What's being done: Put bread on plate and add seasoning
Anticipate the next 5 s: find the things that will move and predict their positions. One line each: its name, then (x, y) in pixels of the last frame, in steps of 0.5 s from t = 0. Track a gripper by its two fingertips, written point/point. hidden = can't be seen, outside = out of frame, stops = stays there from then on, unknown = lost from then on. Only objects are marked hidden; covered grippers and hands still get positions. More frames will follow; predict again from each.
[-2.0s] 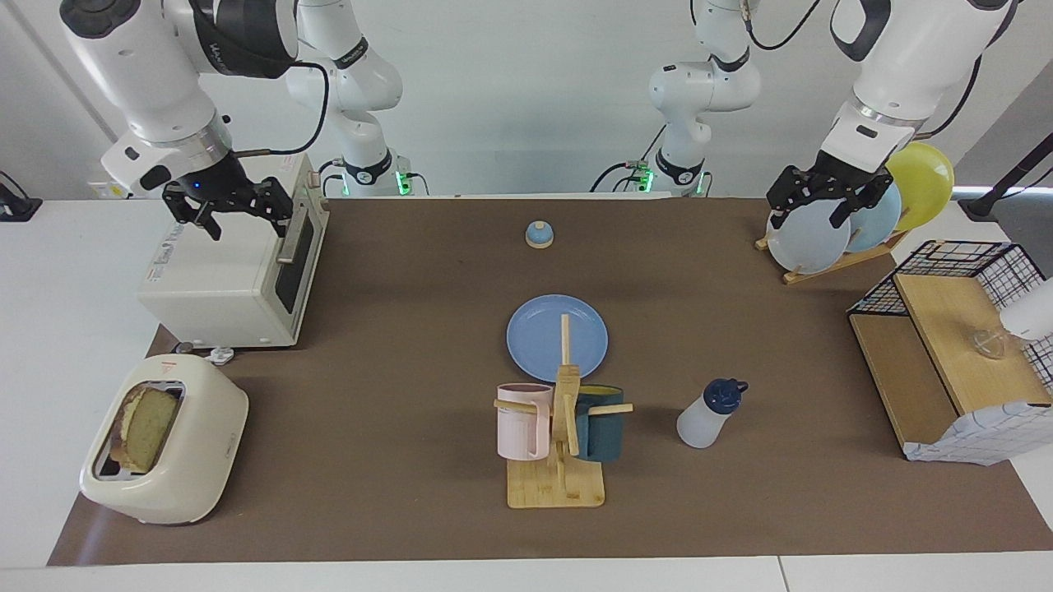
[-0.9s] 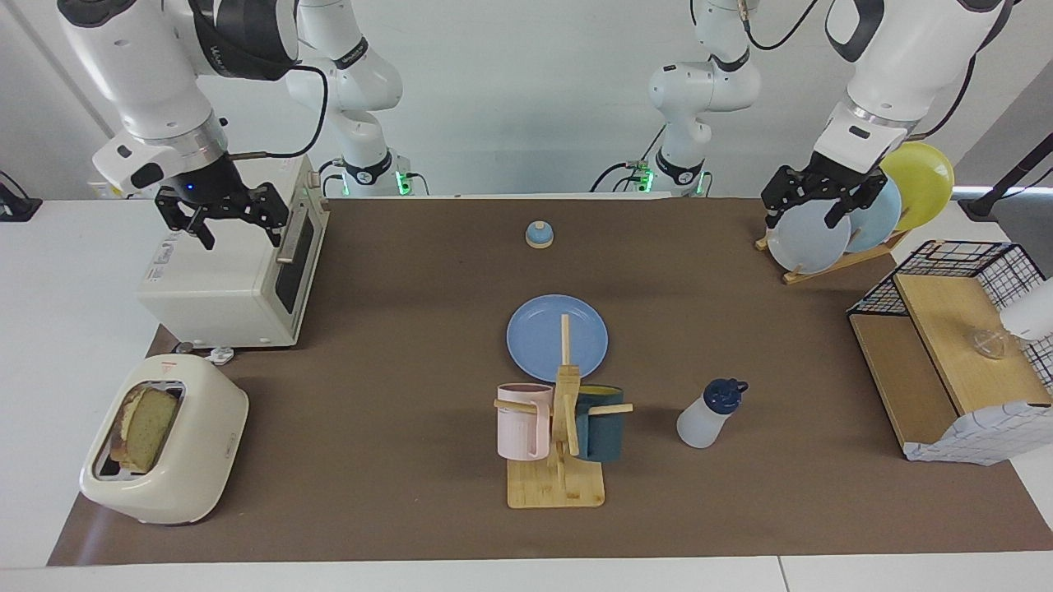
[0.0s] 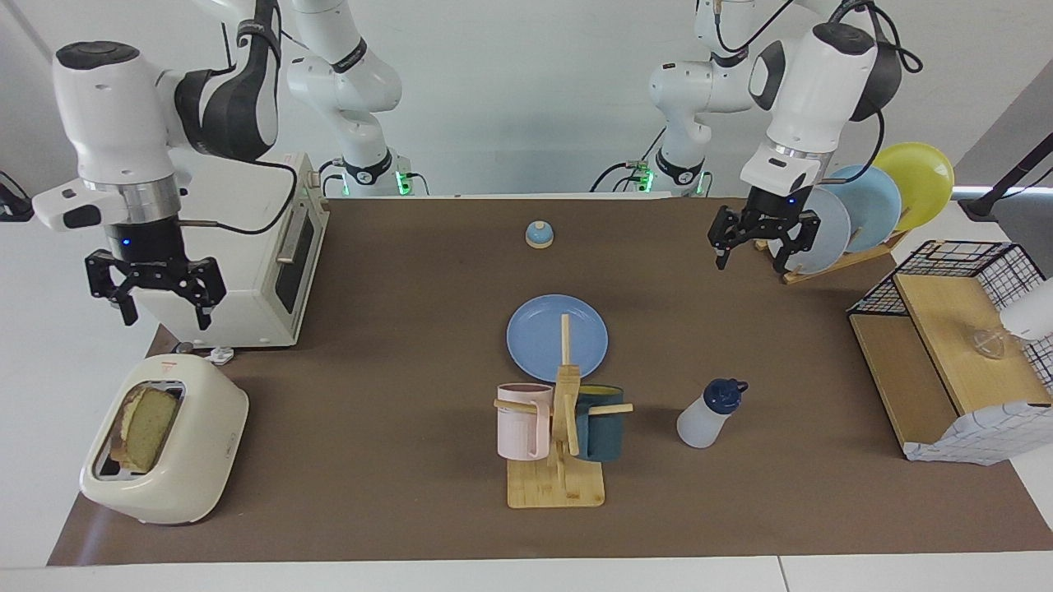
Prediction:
bread slice: (145, 429) (145, 429) (145, 429) (145, 429) (142, 428) (185, 378) (333, 315) (490, 285) (556, 291) (568, 308) (571, 312)
robot's left gripper: (724, 269)/(777, 270) (686, 299)/(734, 301) (666, 320)/(713, 324) (662, 331)/(707, 335) (660, 339)/(705, 344) (658, 346)/(703, 351) (672, 365)/(717, 369) (683, 381)/(731, 382) (674, 391)/(720, 390) (678, 403)/(726, 401) (682, 415)/(730, 413)
robot's right gripper: (126, 326)/(195, 331) (117, 364)/(183, 370) (100, 390)/(168, 397) (113, 403)/(162, 407) (121, 408)/(133, 408) (148, 367)/(154, 367) (336, 278)/(342, 277) (489, 254)/(493, 253) (564, 268)/(568, 268) (560, 287)/(563, 286) (564, 291)/(568, 290)

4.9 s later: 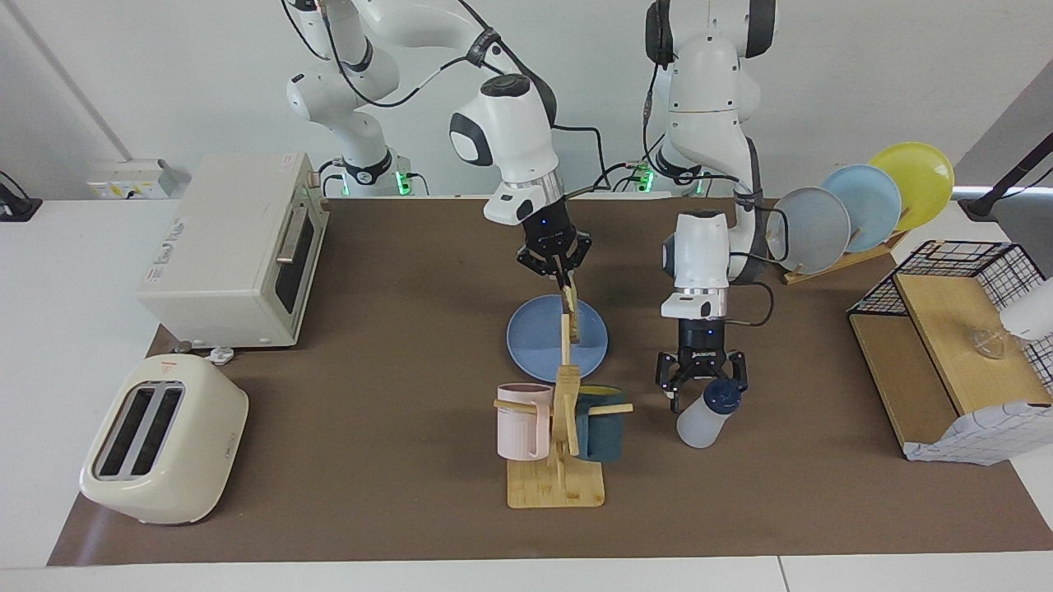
bread slice: (571, 312) (568, 312) (559, 309) (548, 314) (538, 317) (530, 319) (527, 321) (529, 322) (532, 325) (538, 325) (547, 320)
seasoning bottle with blue cap: (709, 414) (709, 414) (709, 414) (712, 416) (716, 418) (722, 423) (734, 403) (737, 356) (736, 291) (731, 244) (723, 226)
robot's left gripper: (681, 413)/(729, 411) (692, 423)/(740, 419) (689, 430)/(738, 426) (698, 437)/(727, 435) (701, 438)/(729, 436) (709, 442)/(734, 439) (716, 420)/(744, 420) (720, 366)/(750, 371) (723, 284)/(750, 297) (718, 242)/(738, 261) (716, 228)/(730, 249)
robot's right gripper: (565, 290)/(568, 289) (554, 292)/(558, 292) (541, 292)/(545, 291) (527, 301)/(530, 300) (514, 306)/(517, 305) (501, 309)/(504, 309) (498, 309)/(502, 309) (502, 310)/(506, 310) (509, 310)/(512, 310) (517, 308)/(520, 308) (532, 302)/(535, 301)

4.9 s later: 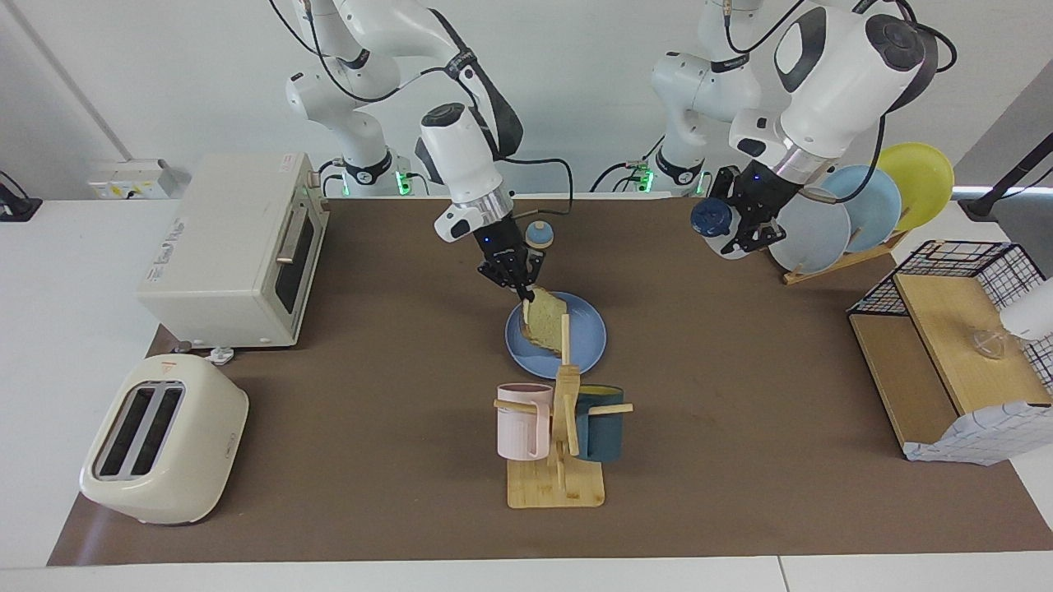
seasoning bottle with blue cap: (724, 227) (722, 225) (734, 226) (742, 228) (744, 226) (744, 224) (744, 224) (744, 224) (742, 224) (725, 221) (698, 212)
robot's left gripper: (716, 230)/(730, 251) (717, 228)/(730, 250) (727, 229)/(739, 250) (742, 230)/(753, 252) (744, 228)/(754, 249) (742, 226)/(752, 247) (742, 226)/(752, 247) (742, 226)/(752, 247) (742, 226)/(752, 247) (729, 224)/(737, 245) (700, 213)/(706, 234)
robot's right gripper: (529, 302)/(532, 302) (535, 302)/(538, 302) (553, 290)/(556, 289) (542, 297)/(545, 296) (517, 312)/(520, 311) (505, 315)/(508, 315) (499, 315)/(515, 313) (490, 306)/(531, 301) (501, 269)/(548, 262) (532, 214)/(582, 203) (575, 177)/(628, 158)

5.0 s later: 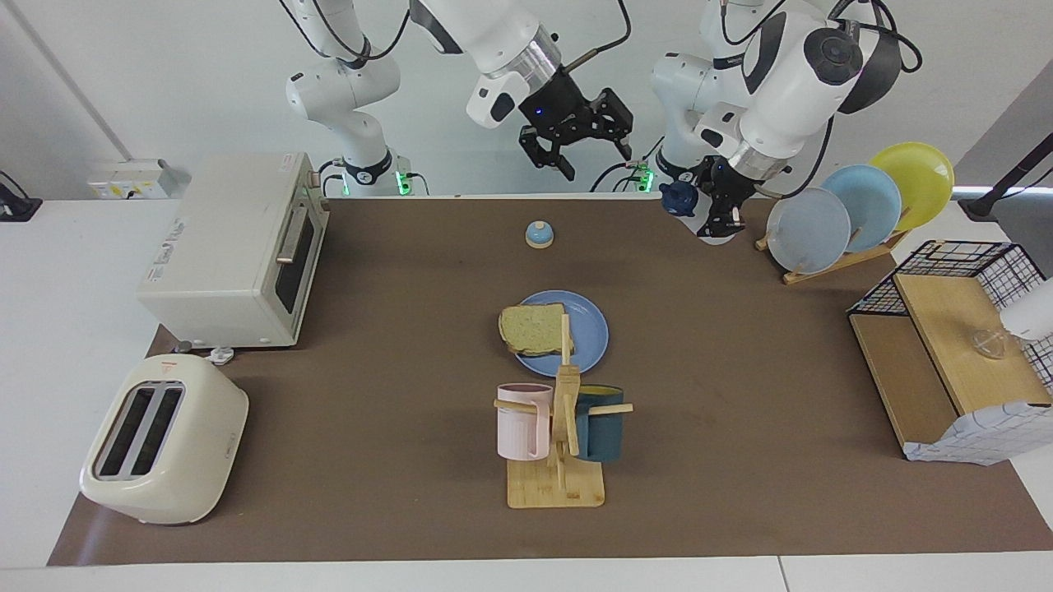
robot's right gripper: (577, 177)/(630, 157) (609, 181)/(654, 162) (631, 196)/(664, 181) (636, 193)/(666, 181) (641, 192)/(662, 184) (648, 190)/(657, 186) (651, 189)/(653, 188) (650, 190)/(652, 189) (645, 199)/(647, 198) (634, 215)/(637, 214) (583, 240)/(616, 233)

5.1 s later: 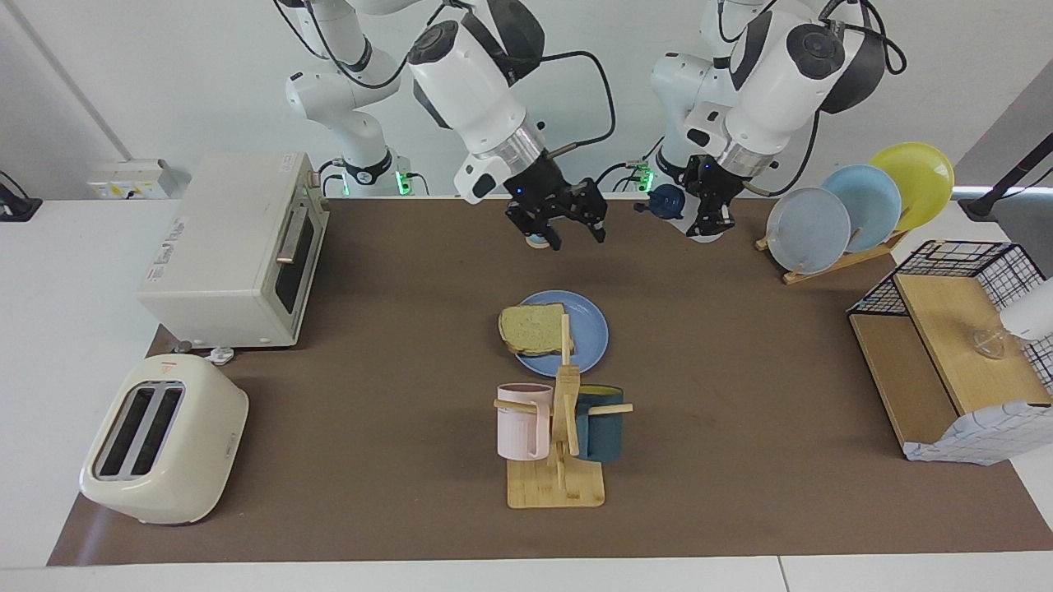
seasoning bottle with blue cap: (686, 212) (684, 217) (681, 233) (652, 273) (634, 288) (628, 301) (644, 311) (658, 314) (649, 308) (654, 309) (654, 316)
robot's left gripper: (687, 213)/(695, 233) (686, 217)/(695, 238) (682, 234)/(693, 253) (655, 276)/(665, 294) (640, 296)/(647, 312) (641, 307)/(644, 321) (659, 312)/(661, 326) (692, 321)/(694, 333) (664, 305)/(664, 316) (670, 307)/(669, 319) (701, 325)/(702, 338)
robot's right gripper: (563, 247)/(602, 240) (389, 272)/(443, 268) (244, 233)/(304, 234) (217, 219)/(277, 219) (217, 219)/(277, 219) (221, 222)/(281, 222) (210, 222)/(269, 223) stops

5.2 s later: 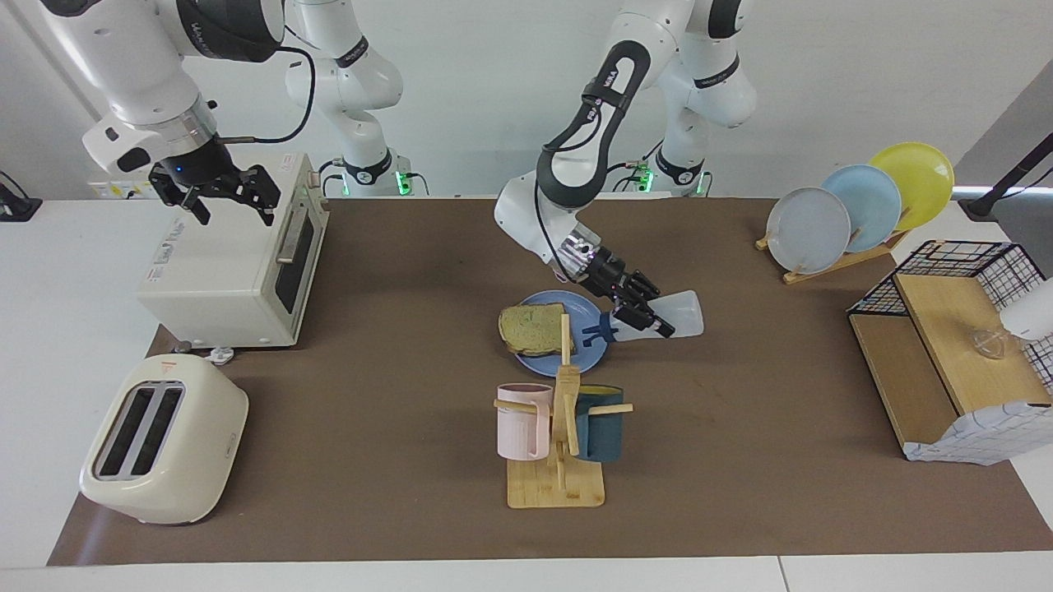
seasoning bottle with blue cap: (653, 319) (608, 294) (634, 306) (646, 314) (616, 295) (662, 313) (687, 311) (717, 303) (727, 319) (728, 338) (734, 337)
robot's left gripper: (683, 322)/(682, 335) (625, 295)/(619, 307) (668, 315)/(666, 328) (659, 315)/(656, 328) (636, 295)/(632, 308) (680, 315)/(683, 328) (712, 310)/(724, 321) (721, 305)/(742, 315) (721, 323)/(748, 332) (717, 355)/(745, 358) (715, 357)/(742, 359)

